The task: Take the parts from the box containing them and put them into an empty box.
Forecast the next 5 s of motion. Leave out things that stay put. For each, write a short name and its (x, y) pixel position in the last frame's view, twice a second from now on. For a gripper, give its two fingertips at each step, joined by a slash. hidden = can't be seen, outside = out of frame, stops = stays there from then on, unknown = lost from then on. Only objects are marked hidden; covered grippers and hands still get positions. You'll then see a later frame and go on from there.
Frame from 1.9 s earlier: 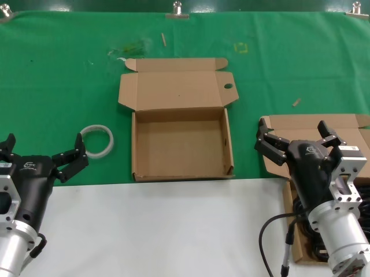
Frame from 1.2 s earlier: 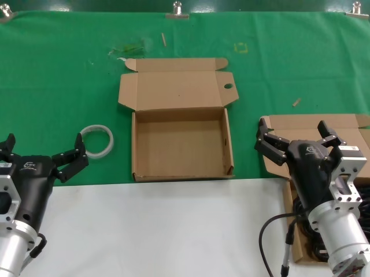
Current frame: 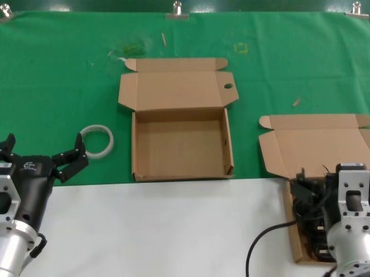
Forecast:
bundled black power cable: (334, 203) (334, 203) (334, 203) (334, 203) (334, 203) (334, 203) (334, 201) (335, 195) (340, 185) (334, 171) (288, 146)
robot's right gripper: (305, 173)/outside (325, 211)/outside (322, 216)/(359, 172) (326, 229)/(358, 183) (342, 230)/outside (342, 225)/(369, 181) (345, 216)/(363, 187) (346, 208)/(355, 193) (354, 204)/(356, 199) (357, 182)/(359, 179) (305, 143)/(307, 140)

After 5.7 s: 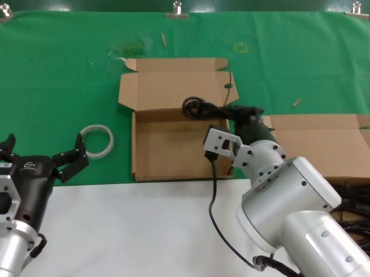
bundled black power cable: (223, 111) (206, 106) (187, 104) (169, 105) (168, 129) (171, 128) stops
robot's right gripper: (236, 118)/(237, 115) (218, 111)/(219, 108) (199, 111)/(201, 107) (179, 108)/(181, 105) (180, 110)/(184, 103) (178, 117)/(188, 98) (174, 121)/(203, 88) (182, 116)/(227, 87) (202, 111)/(257, 92) (231, 111)/(288, 103) (263, 119)/(321, 119)

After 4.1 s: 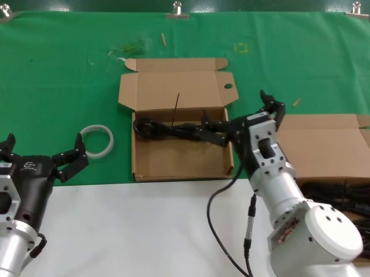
robot's right gripper: (207, 111)/(263, 94) (237, 112)/(295, 106) (266, 120)/(324, 121) stops

